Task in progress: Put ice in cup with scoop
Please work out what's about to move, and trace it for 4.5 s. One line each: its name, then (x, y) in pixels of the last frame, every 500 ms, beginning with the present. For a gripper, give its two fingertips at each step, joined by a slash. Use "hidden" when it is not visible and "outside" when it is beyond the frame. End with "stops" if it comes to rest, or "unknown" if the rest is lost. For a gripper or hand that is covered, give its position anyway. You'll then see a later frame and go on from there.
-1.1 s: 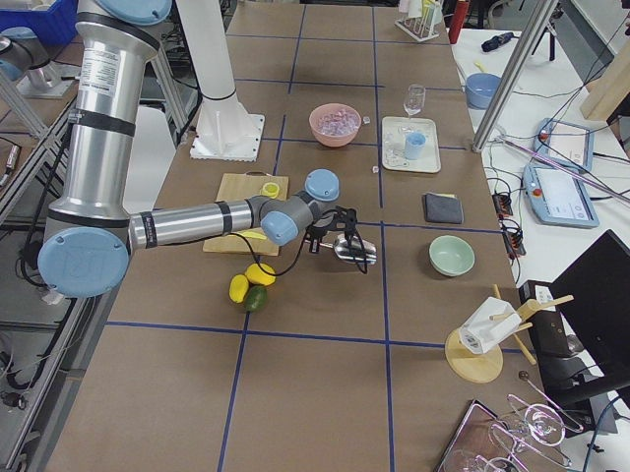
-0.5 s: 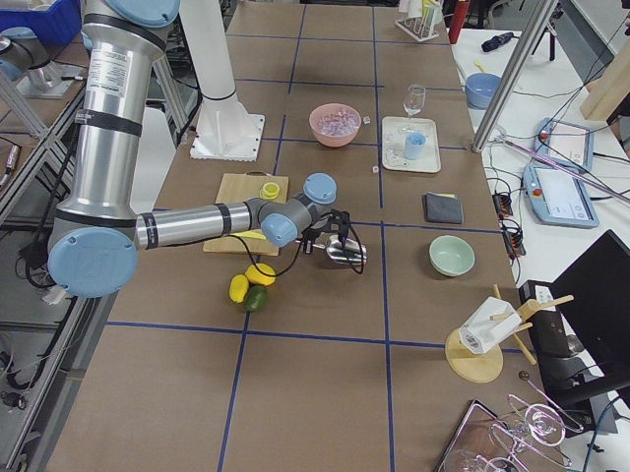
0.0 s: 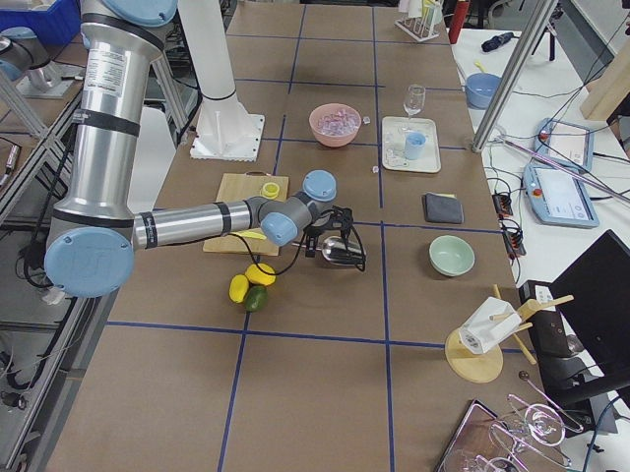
robot's right gripper: (313, 234)/(310, 254) (332, 246)/(334, 274) (337, 279)/(344, 310) (330, 296)/(331, 331) (327, 306)/(327, 343) (328, 321)/(328, 358) (331, 316)/(330, 354) (337, 306)/(334, 343) stops

